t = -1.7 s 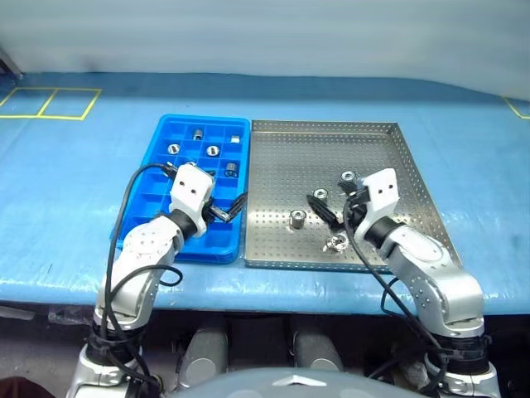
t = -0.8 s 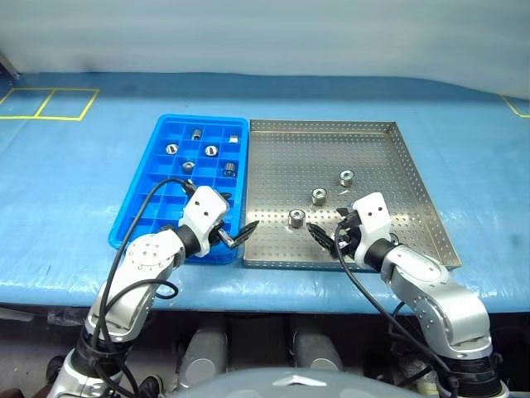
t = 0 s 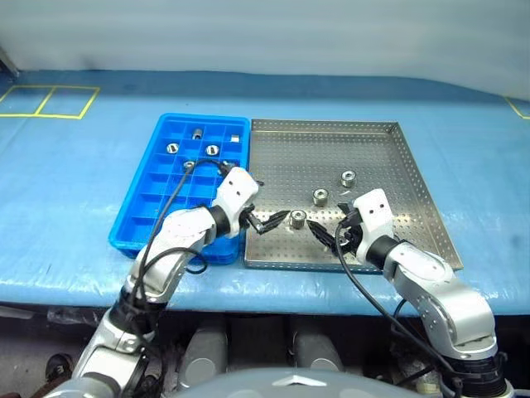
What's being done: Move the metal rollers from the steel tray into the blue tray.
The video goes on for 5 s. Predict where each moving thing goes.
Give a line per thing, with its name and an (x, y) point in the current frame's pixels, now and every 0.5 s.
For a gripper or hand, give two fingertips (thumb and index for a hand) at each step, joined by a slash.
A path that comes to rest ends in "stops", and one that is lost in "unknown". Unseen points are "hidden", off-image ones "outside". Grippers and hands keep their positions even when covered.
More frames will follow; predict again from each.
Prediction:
metal roller: (297, 219) (291, 214) (286, 211) (287, 210) (287, 212) (282, 214) (276, 194) hidden hidden hidden (155, 187)
metal roller: (320, 197) (315, 196) (311, 195) (315, 196) (317, 197) (311, 195) (310, 195) (320, 198) (325, 199) (325, 198) (320, 197)
metal roller: (348, 178) (342, 177) (338, 175) (342, 177) (344, 177) (337, 175) (336, 175) (348, 179) (354, 182) (353, 181) (347, 179)
wide metal roller: (339, 244) (333, 242) (328, 241) (325, 242) hidden (328, 241) hidden hidden hidden hidden hidden
metal roller: hidden hidden (352, 206) hidden (361, 210) hidden (350, 206) (361, 211) (366, 214) (366, 213) (360, 210)
dark metal roller: (390, 242) hidden hidden (383, 240) (386, 241) (379, 238) (378, 237) (389, 244) (394, 247) (394, 247) (389, 243)
left gripper: (264, 183)/(290, 211) (277, 197)/(292, 214) (279, 185)/(290, 197) (277, 178)/(291, 191) (282, 198)/(294, 213) (282, 206)/(293, 217) (278, 185)/(292, 197) (196, 174)/(214, 179) (153, 178)/(173, 178) (210, 170)/(236, 178) (273, 175)/(293, 189)
right gripper: (306, 220)/(337, 204) (309, 222)/(340, 206) (298, 225)/(329, 208) (282, 227)/(312, 208) (284, 226)/(313, 208) (294, 224)/(325, 208) (286, 229)/(315, 211) (271, 232)/(297, 209) (267, 231)/(293, 208) (274, 233)/(301, 209) (283, 234)/(310, 209)

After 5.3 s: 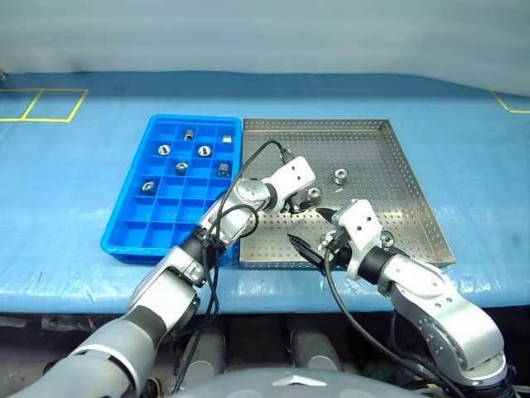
metal roller: (148, 187) (138, 192) (133, 195) (142, 191) (165, 181) (171, 177) hidden (141, 190) (126, 197) (131, 194) (145, 188)
metal roller: (314, 195) (304, 197) (291, 179) (241, 180) (174, 208) (155, 220) hidden (122, 239) (109, 248) (113, 244) hidden
metal roller: (340, 177) (328, 172) (326, 172) (335, 176) (358, 184) (364, 186) (356, 183) (334, 175) (320, 171) (325, 172) hidden
wide metal roller: (330, 240) (322, 236) (319, 236) (319, 236) hidden hidden hidden (327, 238) (305, 225) (259, 192) hidden
metal roller: (354, 207) (342, 202) (339, 202) (348, 206) (369, 217) (375, 219) (368, 215) (348, 206) (335, 201) (340, 202) hidden
dark metal roller: (383, 240) hidden (369, 231) (378, 237) (397, 251) (402, 254) (405, 255) hidden (364, 229) hidden hidden
left gripper: (304, 187)/(315, 203) (306, 189)/(316, 202) (293, 172)/(303, 184) (242, 172)/(254, 183) (171, 198)/(188, 207) (149, 208)/(171, 214) (243, 188)/(266, 202) (313, 210)/(328, 231) (306, 214)/(319, 232) (258, 181)/(273, 195) (220, 171)/(240, 185)
right gripper: (287, 234)/(316, 209) (291, 236)/(321, 212) (282, 232)/(311, 207) (264, 232)/(289, 205) (252, 235)/(273, 205) (250, 235)/(272, 206) (287, 231)/(313, 208) (321, 238)/(349, 221) (323, 242)/(353, 224) (300, 226)/(330, 207) (295, 211)/(324, 193)
gloved human hand: outside outside outside outside outside outside outside outside (510, 266)/(516, 257) (491, 263)/(497, 249) (499, 268)/(496, 253)

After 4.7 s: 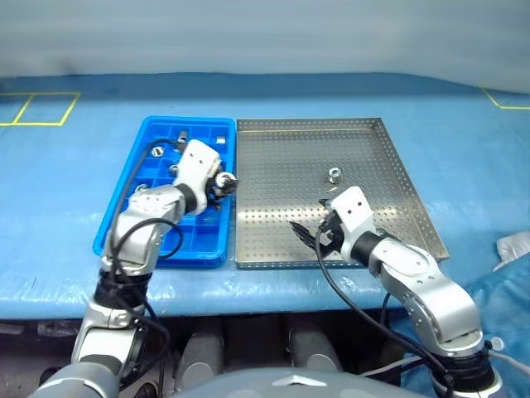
metal roller: (142, 190) (147, 187) (153, 184) (154, 183) (154, 183) (153, 183) (153, 183) (154, 183) (155, 183) (162, 180) (169, 177)
metal roller: hidden hidden hidden hidden hidden (133, 230) (133, 230) (134, 229) (135, 229) (142, 226) (149, 223)
metal roller: (335, 175) hidden hidden hidden hidden (311, 208) (309, 207) (312, 207) (304, 203) (270, 195) (236, 187)
wide metal roller: (224, 181) hidden hidden (175, 207) (174, 207) (174, 207) (174, 207) (175, 207) (175, 207) (182, 204) (188, 202)
metal roller: hidden hidden hidden hidden hidden hidden hidden (361, 210) (362, 210) (368, 215) (375, 219)
dark metal roller: (377, 236) hidden hidden hidden hidden hidden hidden hidden hidden hidden (404, 258)
left gripper: (222, 169)/(238, 182) (218, 172)/(241, 187) (214, 174)/(243, 193) (232, 181)/(263, 203) (233, 183)/(264, 205) (234, 185)/(264, 206) (231, 185)/(260, 206) (228, 186)/(258, 207) (217, 188)/(249, 207) (191, 196)/(225, 212) (165, 204)/(201, 218)
right gripper: (290, 221)/(319, 201) (298, 204)/(327, 188) (306, 188)/(336, 175) (320, 180)/(350, 172) (322, 180)/(352, 173) (325, 180)/(354, 175) (310, 191)/(338, 181) (292, 205)/(314, 191) (290, 202)/(307, 190) (252, 192)/(271, 180) (215, 183)/(235, 169)
gloved human hand: (494, 269)/(501, 255) (501, 267)/(493, 252) (508, 265)/(486, 248) (440, 208)/(428, 197) (380, 194)/(369, 189) (320, 180)/(310, 180) (422, 171)/(410, 164) (509, 234)/(496, 223) (493, 222)/(480, 211) (422, 169)/(411, 161) (351, 117)/(342, 110)

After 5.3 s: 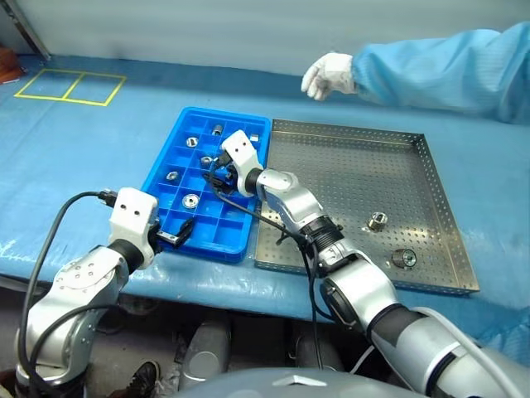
metal roller: (172, 176) (171, 177) (156, 182) (151, 184) (149, 185) hidden hidden (167, 178) (161, 180) (156, 182) (154, 183)
metal roller: (152, 222) hidden (135, 228) (132, 231) hidden hidden hidden (146, 223) (141, 225) (136, 228) (134, 230)
metal roller: (220, 184) (220, 185) hidden (304, 210) (302, 213) (303, 216) (311, 217) (315, 218) (312, 217) (308, 215) (299, 209)
wide metal roller: (190, 201) (189, 202) (176, 206) (172, 207) hidden hidden hidden (185, 203) (181, 204) (176, 206) (174, 206)
metal roller: (378, 221) (380, 222) hidden hidden hidden (273, 189) (228, 216) (204, 232) hidden hidden hidden
dark metal roller: (404, 258) (407, 260) hidden hidden hidden (388, 245) (395, 252) (399, 255) (395, 251) (390, 247) (389, 246)
left gripper: (157, 205)/(195, 217) (195, 196)/(228, 213) (248, 190)/(274, 215) (247, 192)/(273, 217) (221, 186)/(249, 208) (176, 183)/(209, 200) (149, 188)/(183, 203) (144, 189)/(179, 203) (183, 190)/(215, 208) (222, 191)/(251, 213) (234, 195)/(263, 217)
right gripper: (203, 174)/(224, 162) (258, 188)/(283, 171) (319, 200)/(346, 190) (339, 192)/(364, 189) (311, 184)/(331, 175) (255, 184)/(274, 174) (210, 214)/(230, 199) (195, 224)/(215, 206) (235, 222)/(253, 206) (274, 221)/(292, 206) (290, 214)/(308, 200)
gloved human hand: (312, 96)/(302, 90) (233, 129)/(224, 124) (223, 186)/(215, 182) (327, 210)/(318, 205) (439, 232)/(429, 222) (508, 246)/(498, 235) outside outside outside outside outside

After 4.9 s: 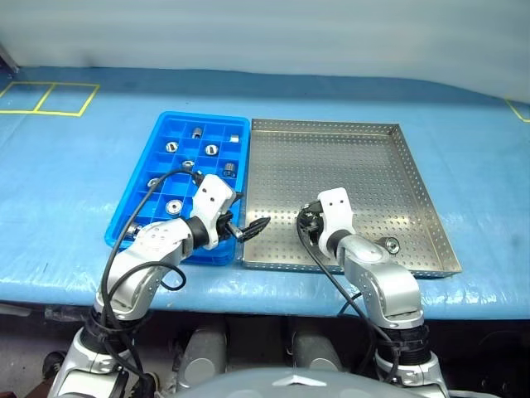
metal roller: (153, 183) (157, 181) (175, 175) (181, 174) (167, 178) (152, 184) (147, 187) stops
metal roller: (307, 215) (267, 186) (231, 176) (215, 182) (202, 186) (189, 189) stops
wide metal roller: (174, 206) (176, 205) (192, 201) (198, 199) (185, 203) (172, 207) stops
metal roller: hidden (194, 236) (207, 232) (217, 228) hidden hidden hidden hidden hidden hidden hidden
dark metal roller: (388, 245) (391, 248) (406, 260) (411, 266) (398, 256) (385, 247) (379, 243) (379, 244) (382, 244) hidden hidden
left gripper: (243, 194)/(271, 217) (199, 198)/(231, 215) (170, 193)/(207, 205) (182, 192)/(219, 205) (226, 198)/(257, 216) (264, 204)/(291, 227) (267, 209)/(292, 232) (267, 208)/(291, 231) (265, 207)/(290, 230) (262, 206)/(288, 228) (260, 205)/(287, 227)
right gripper: (298, 219)/(316, 206) (258, 192)/(276, 179) (224, 185)/(240, 169) (241, 190)/(259, 172) (308, 192)/(332, 181) (371, 197)/(401, 194) (394, 214)/(425, 221) (381, 218)/(411, 221) (381, 228)/(407, 228) (377, 221)/(403, 221) (370, 206)/(398, 206)

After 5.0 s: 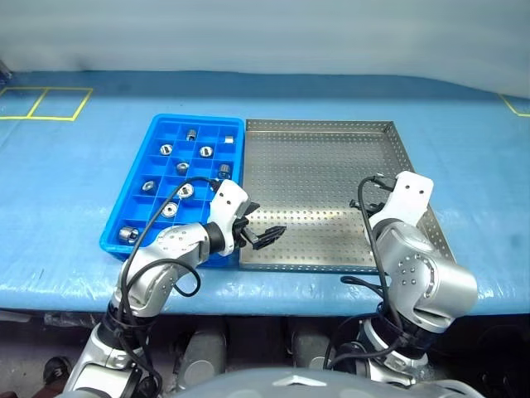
metal roller: (148, 186) (142, 189) (138, 191) (139, 191) (148, 186) (153, 184) (154, 183) (154, 183) (160, 182) hidden hidden
metal roller: (128, 234) (123, 238) (119, 241) (120, 240) (129, 233) (133, 230) (134, 230) (134, 230) hidden hidden hidden
metal roller: (185, 191) (179, 193) (175, 195) (176, 194) hidden hidden hidden hidden (195, 187) (204, 186) (208, 190)
wide metal roller: (169, 210) (164, 213) (159, 215) (160, 213) (169, 210) (173, 208) hidden hidden (179, 206) (184, 204) (180, 206)
metal roller: hidden hidden hidden hidden (189, 239) hidden hidden (191, 238) (196, 235) stops
dark metal roller: hidden hidden (345, 187) (317, 199) (317, 205) (321, 208) (322, 209) (321, 210) (274, 174) (253, 183) (256, 189)
left gripper: (260, 205)/(287, 227) (273, 205)/(299, 228) (276, 205)/(301, 228) (245, 189)/(272, 209) (229, 181)/(259, 201) (223, 186)/(253, 204) (216, 188)/(247, 206) (200, 187)/(231, 201) (152, 176)/(186, 182) (168, 176)/(201, 184) (164, 172)/(200, 179)
right gripper: (370, 206)/(398, 206) (363, 222)/(393, 217) (367, 229)/(396, 222) (317, 210)/(345, 199) (295, 198)/(323, 187) (299, 199)/(326, 189) (306, 203)/(329, 194) (311, 207)/(330, 199) (258, 175)/(282, 166) (237, 187)/(261, 175) (240, 192)/(264, 181)
gloved human hand: outside (401, 234)/(395, 215) (351, 192)/(344, 177) outside outside outside outside outside outside outside outside

